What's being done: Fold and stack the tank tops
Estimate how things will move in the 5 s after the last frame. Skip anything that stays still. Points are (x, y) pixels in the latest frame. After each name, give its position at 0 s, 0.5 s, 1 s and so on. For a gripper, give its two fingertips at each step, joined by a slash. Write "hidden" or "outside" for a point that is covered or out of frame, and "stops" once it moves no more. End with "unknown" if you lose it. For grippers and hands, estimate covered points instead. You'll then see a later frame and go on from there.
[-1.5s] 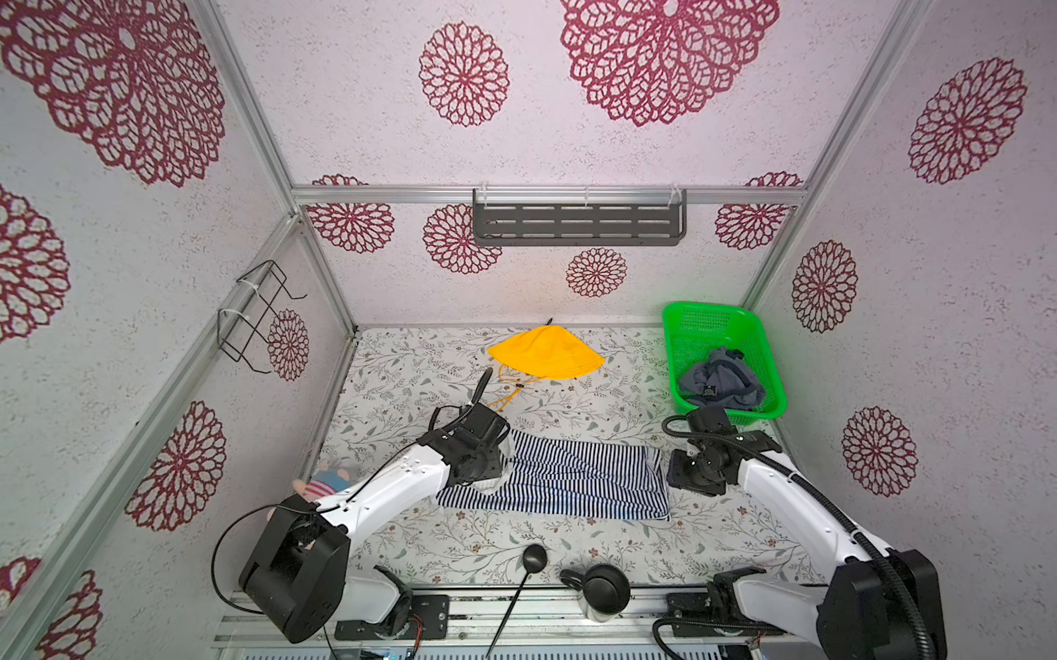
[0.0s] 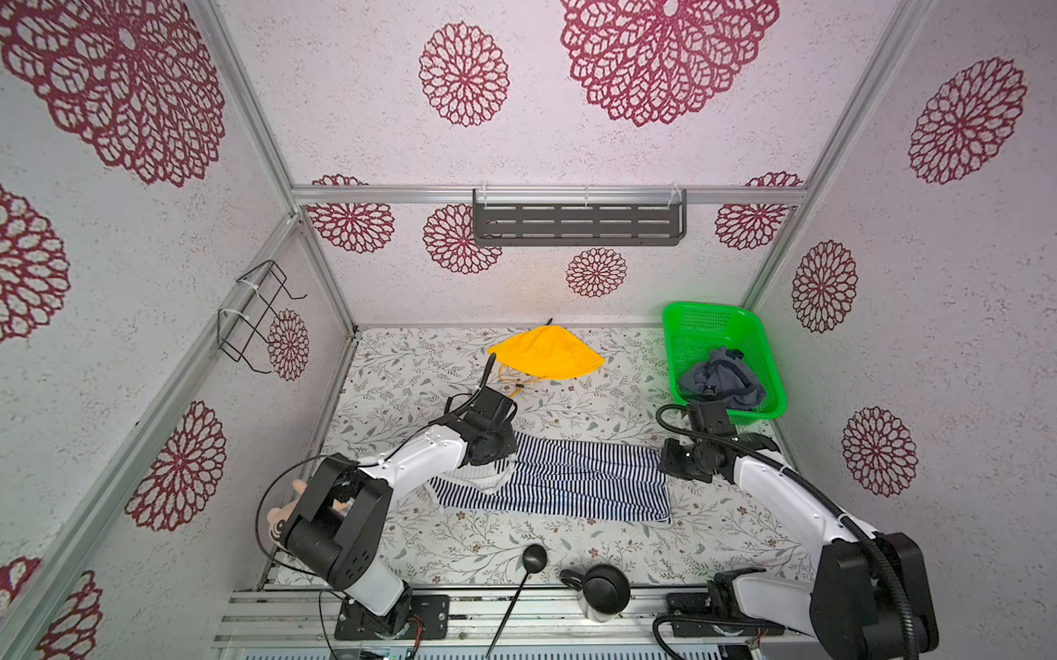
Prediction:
left gripper: (496, 460)/(505, 457) (503, 461)/(513, 457) (510, 462)/(520, 457) (509, 457)/(520, 450) (499, 479)/(512, 474) (499, 467)/(514, 460) (519, 445)/(533, 439) (521, 454)/(532, 449) (521, 458)/(533, 453) (526, 471)/(539, 466) (520, 455)/(531, 450)
right gripper: (661, 465)/(669, 475) (661, 473)/(669, 483) (662, 480)/(669, 490) (662, 479)/(669, 488) (664, 479)/(671, 488) (671, 447)/(677, 459) (649, 451)/(657, 461) (662, 459)/(669, 467) (654, 463)/(661, 472) (635, 476)/(641, 484) (626, 472)/(632, 480)

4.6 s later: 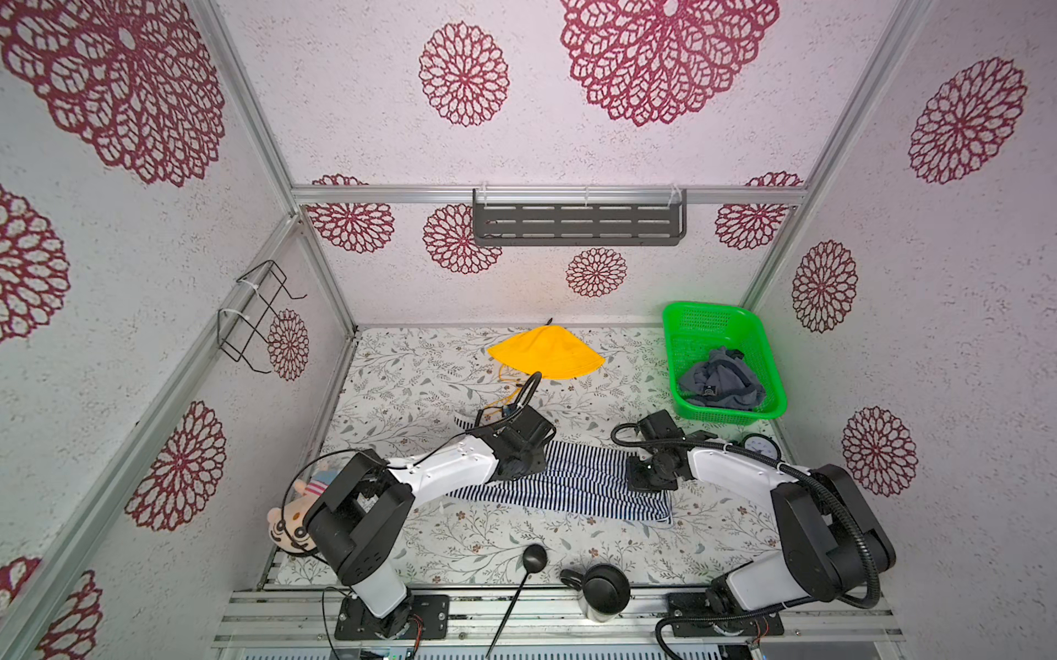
navy and white striped tank top: (560, 475) (560, 459) (554, 445) (552, 444) (542, 446) (531, 448) stops
left gripper: (527, 474)/(540, 469) (519, 450)/(528, 446) (517, 420)/(527, 415) (527, 429)/(540, 424) (526, 425)/(538, 421) (513, 408)/(525, 403) (511, 418)/(524, 413) (516, 463)/(529, 457) (520, 508)/(533, 501) (525, 528)/(538, 520) (526, 531)/(534, 524)
right gripper: (631, 479)/(637, 487) (624, 470)/(631, 479) (614, 463)/(623, 475) (626, 460)/(633, 472) (619, 475)/(624, 486) (598, 493)/(605, 504) (601, 486)/(609, 499) (600, 489)/(608, 501) (598, 492)/(607, 504) stops

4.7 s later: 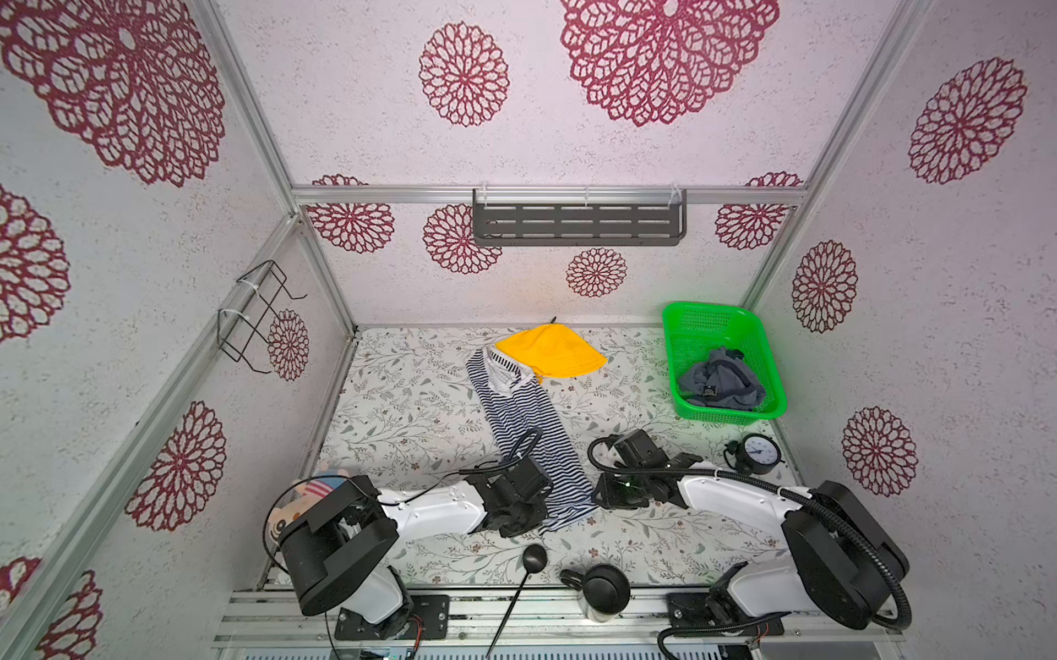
navy and white striped tank top: (532, 444) (532, 444) (530, 444) (528, 444) (521, 434) (513, 419) (513, 412) (514, 411) (514, 411) (512, 415) (515, 441)
left gripper: (527, 530)/(538, 521) (525, 531)/(532, 526) (522, 531)/(528, 526) (520, 531)/(525, 526) (507, 510)/(512, 505) (494, 470)/(499, 465) (487, 445)/(492, 440) (488, 436)/(495, 428) (495, 440)/(505, 429) (502, 463)/(510, 456) (492, 475)/(501, 463)
right gripper: (593, 495)/(601, 507) (596, 500)/(601, 508) (589, 501)/(594, 509) (582, 503)/(586, 510) (567, 485)/(571, 491) (557, 451)/(560, 457) (550, 428)/(553, 435) (550, 422)/(555, 431) (550, 423)/(557, 434) (551, 445)/(556, 453) (553, 459)/(561, 470)

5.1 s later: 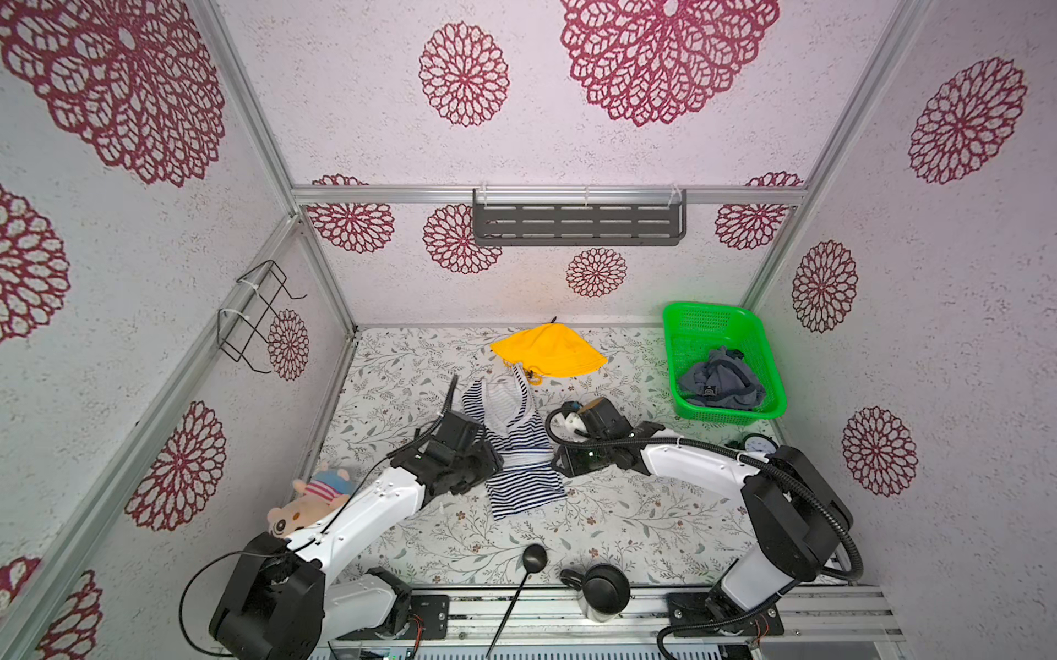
left gripper: (489, 477)/(499, 464) (490, 470)/(499, 459) (490, 467)/(497, 459) (489, 465)/(496, 459) (490, 462)/(496, 456) (490, 459)/(497, 453) (489, 456)/(496, 449) (487, 456)/(493, 449) (484, 457)/(491, 450) stops
right gripper: (553, 462)/(561, 474) (544, 454)/(551, 464) (541, 449)/(547, 458) (540, 445)/(545, 452) (537, 437)/(542, 445) (534, 430)/(539, 437) (536, 429)/(541, 436) (537, 430)/(542, 436) (538, 430)/(543, 437) (537, 427)/(542, 433) (532, 414)/(537, 421)

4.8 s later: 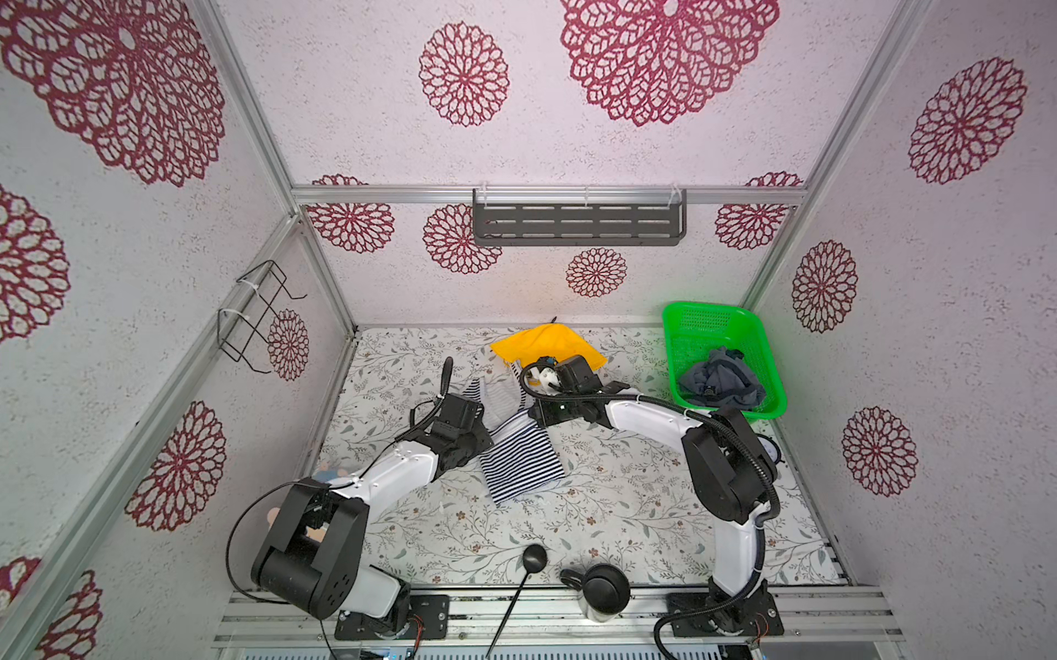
left gripper: (479, 452)/(486, 446) (477, 456)/(483, 449) (475, 450)/(481, 444) (473, 446)/(481, 439) (479, 446)/(488, 437) (490, 472)/(500, 460) (491, 490)/(500, 480) (489, 498)/(500, 485) (492, 504)/(503, 490) stops
right gripper: (532, 414)/(537, 421) (532, 414)/(537, 421) (532, 413)/(537, 420) (532, 413)/(537, 421) (537, 419)/(543, 429) (547, 452)/(554, 463) (555, 470)/(560, 479) (552, 457)/(560, 470) (555, 462)/(563, 475) (558, 468)/(566, 479) (556, 471)/(562, 481)

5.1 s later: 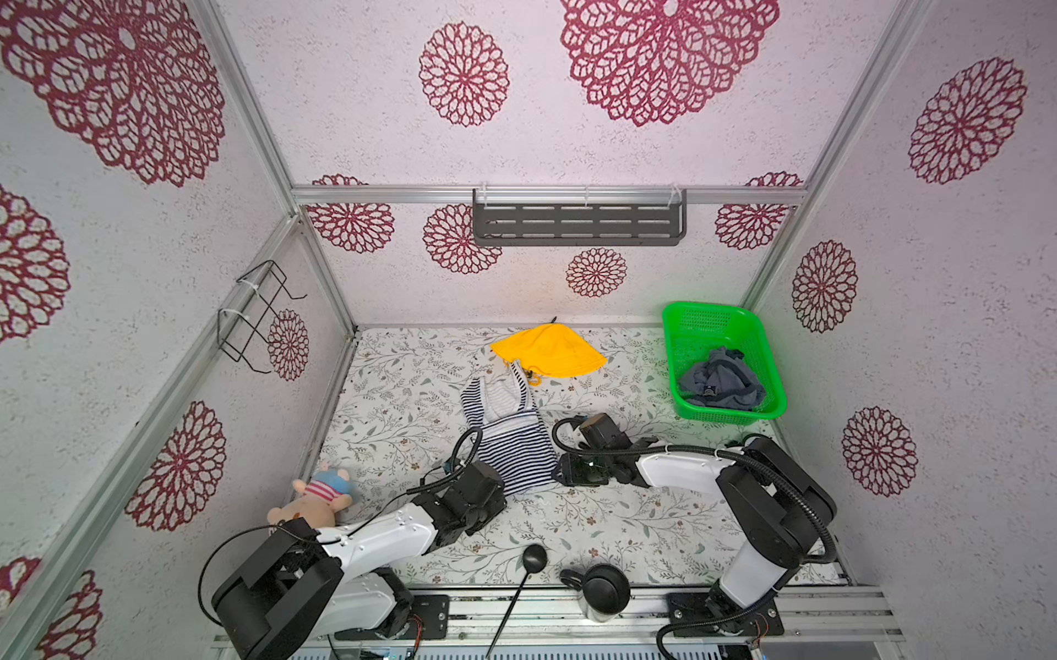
navy and white striped tank top: (512, 434) (512, 434) (508, 426) (505, 419) (505, 416) (505, 408) stops
left gripper: (494, 507)/(502, 497) (496, 503)/(500, 498) (487, 482)/(492, 477) (477, 457)/(482, 452) (464, 419)/(469, 414) (463, 394)/(468, 388) (456, 375)/(463, 363) (479, 420)/(489, 410) (485, 417)/(495, 406) (479, 410)/(489, 398) (472, 416)/(482, 404)
right gripper: (555, 472)/(561, 482) (557, 477)/(561, 483) (550, 454)/(555, 461) (543, 429)/(548, 436) (534, 401)/(539, 408) (531, 386)/(536, 392) (537, 379)/(544, 389) (528, 400)/(535, 411) (523, 397)/(531, 408) (520, 402)/(528, 413) (517, 417)/(524, 429)

